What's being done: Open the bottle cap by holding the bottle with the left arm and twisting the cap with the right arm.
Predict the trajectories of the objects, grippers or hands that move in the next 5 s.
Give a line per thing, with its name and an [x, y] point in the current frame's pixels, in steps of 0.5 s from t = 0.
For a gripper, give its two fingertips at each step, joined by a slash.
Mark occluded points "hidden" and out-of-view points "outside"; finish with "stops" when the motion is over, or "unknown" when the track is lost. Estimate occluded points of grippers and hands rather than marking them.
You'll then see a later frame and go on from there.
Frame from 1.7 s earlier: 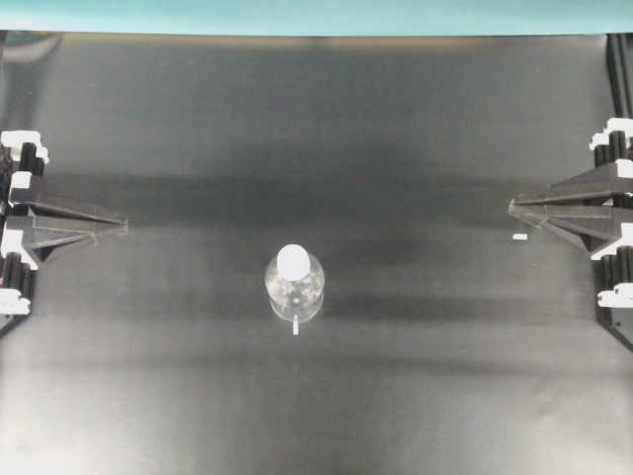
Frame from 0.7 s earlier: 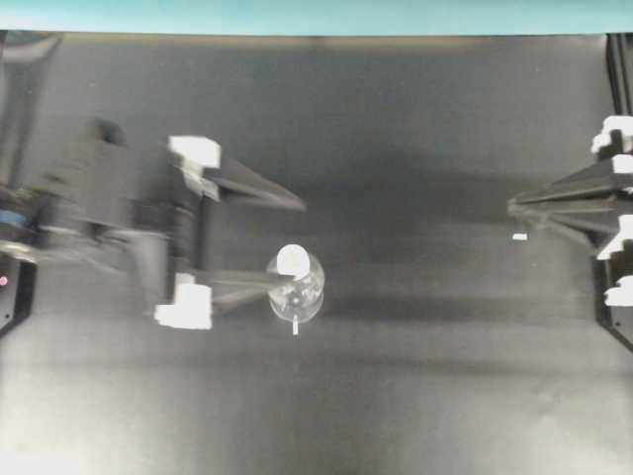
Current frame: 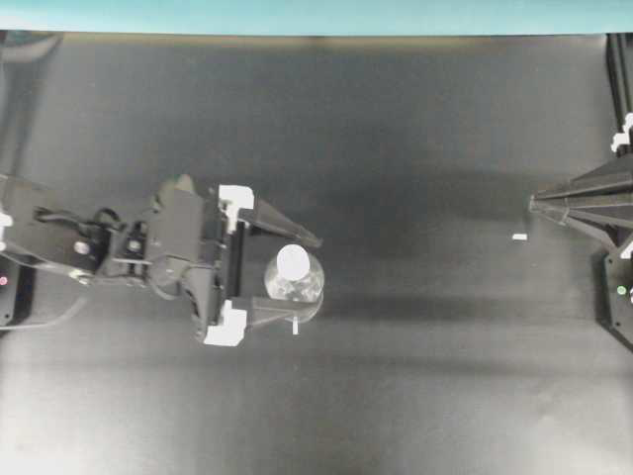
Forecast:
robot's left gripper: [328, 228]/[322, 305] [334, 242]/[331, 311] [329, 255]/[326, 318] [325, 266]/[323, 318] [324, 271]/[321, 323] [323, 271]/[320, 323] [322, 272]/[319, 323] [322, 272]/[320, 324] [322, 268]/[320, 319] stops
robot's right gripper: [542, 208]/[541, 199] [540, 210]/[539, 201] [537, 210]/[536, 201] [533, 237]/[533, 230] [486, 284]/[504, 218] [342, 266]/[395, 223] [280, 270]/[343, 244] [269, 272]/[331, 245] [288, 269]/[321, 252] [292, 275]/[316, 247] [308, 279]/[302, 241]

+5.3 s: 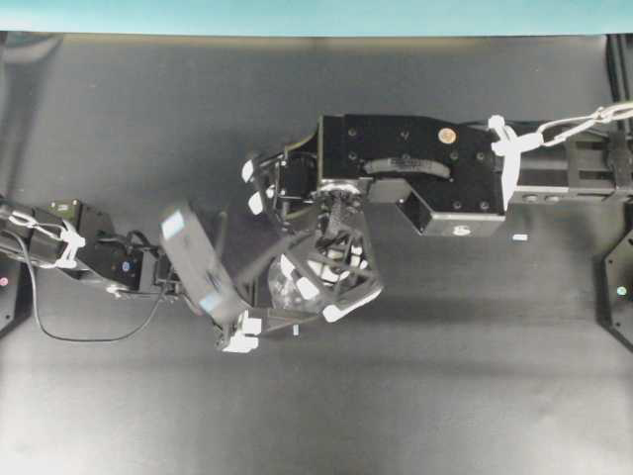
robot's right gripper: [313, 279]/[293, 245] [308, 280]/[287, 247] [312, 297]/[275, 234] [286, 300]/[278, 225] [279, 286]/[329, 230] [274, 290]/[326, 241] [284, 285]/[317, 254] [292, 282]/[318, 254] [298, 284]/[300, 247] [305, 281]/[294, 245] [315, 268]/[288, 241]

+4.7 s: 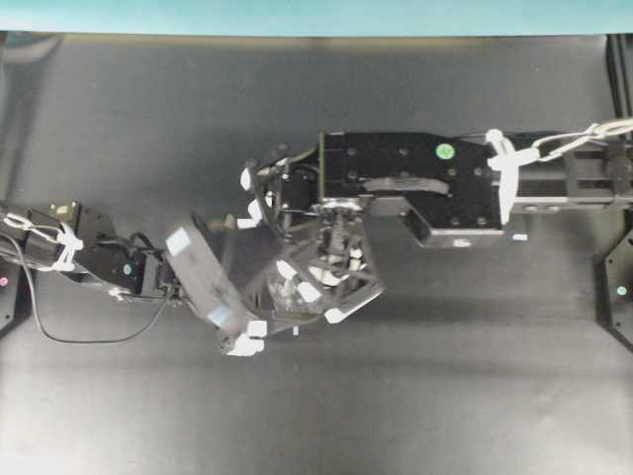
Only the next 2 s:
robot's right gripper: [307, 274]/[288, 241] [319, 268]/[292, 241] [321, 268]/[294, 240] [318, 279]/[275, 218] [340, 267]/[309, 194]

